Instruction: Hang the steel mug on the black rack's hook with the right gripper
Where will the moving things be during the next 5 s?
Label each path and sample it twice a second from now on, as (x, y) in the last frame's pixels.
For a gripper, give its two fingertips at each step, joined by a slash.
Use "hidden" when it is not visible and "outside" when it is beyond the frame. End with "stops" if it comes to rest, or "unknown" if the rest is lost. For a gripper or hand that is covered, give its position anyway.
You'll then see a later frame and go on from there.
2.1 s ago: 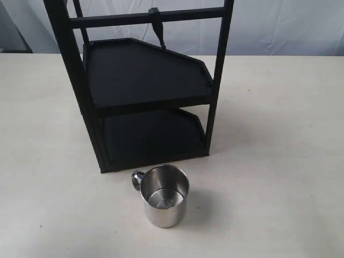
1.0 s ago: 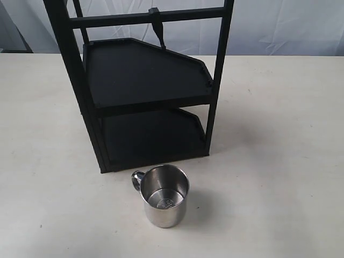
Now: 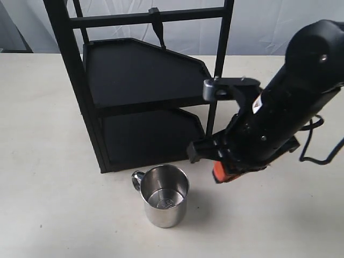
steel mug: (163, 196) (163, 196) (163, 206) (161, 161) (160, 102) (175, 76) (173, 75) (168, 80) (169, 82) (170, 85) (167, 85)
robot's right gripper: (218, 176)/(225, 175) (179, 178)/(207, 177) (176, 198)/(191, 197) (175, 180)/(177, 180) (189, 107)/(191, 108) (203, 83)/(205, 84) (191, 88)/(192, 89) (189, 86)/(190, 87) (191, 89)/(192, 90) (190, 97)/(191, 98) (189, 98)/(192, 100)

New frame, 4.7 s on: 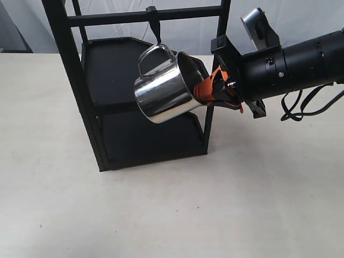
steel mug: (170, 86) (166, 84) (164, 84) (167, 82) (167, 81) (165, 81) stops
robot's right gripper: (190, 98)/(191, 99) (184, 93)/(196, 106) (210, 74)/(221, 86) (289, 46)/(290, 46) (285, 37)/(285, 37) outside outside outside outside outside outside

